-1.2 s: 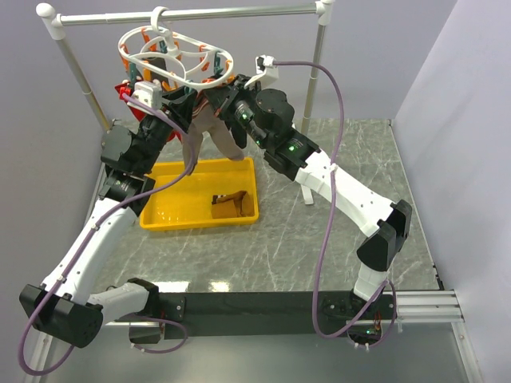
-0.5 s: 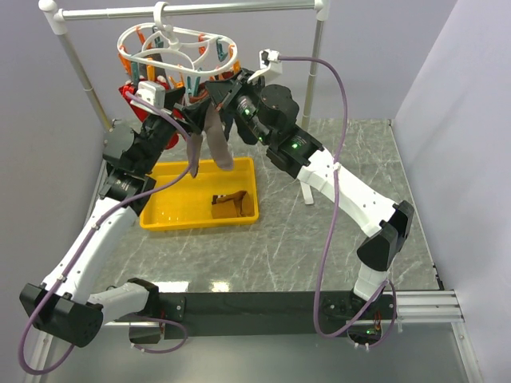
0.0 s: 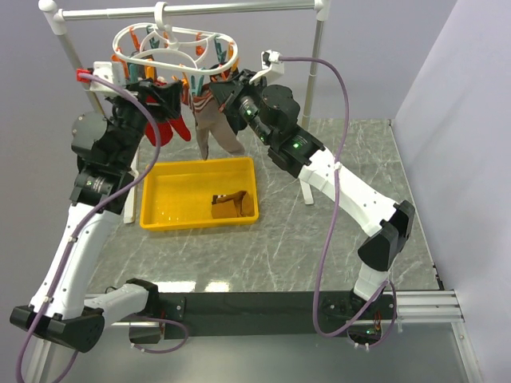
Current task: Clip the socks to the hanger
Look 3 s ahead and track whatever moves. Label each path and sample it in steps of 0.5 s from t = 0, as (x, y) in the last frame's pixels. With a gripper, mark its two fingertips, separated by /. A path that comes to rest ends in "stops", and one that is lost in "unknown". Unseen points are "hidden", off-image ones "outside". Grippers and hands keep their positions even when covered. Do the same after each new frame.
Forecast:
robot's left gripper: (153, 79)/(180, 81) (149, 100)/(174, 94) (148, 113)/(171, 104) (153, 160)/(173, 149) (156, 182)/(176, 170) (157, 190)/(177, 180) (153, 196)/(175, 187)
robot's right gripper: (212, 83)/(212, 83) (208, 91)/(224, 92) (230, 104)/(252, 96) (263, 167)/(286, 160) (276, 184)/(299, 183) (288, 187)/(311, 191) (301, 182)/(324, 187)

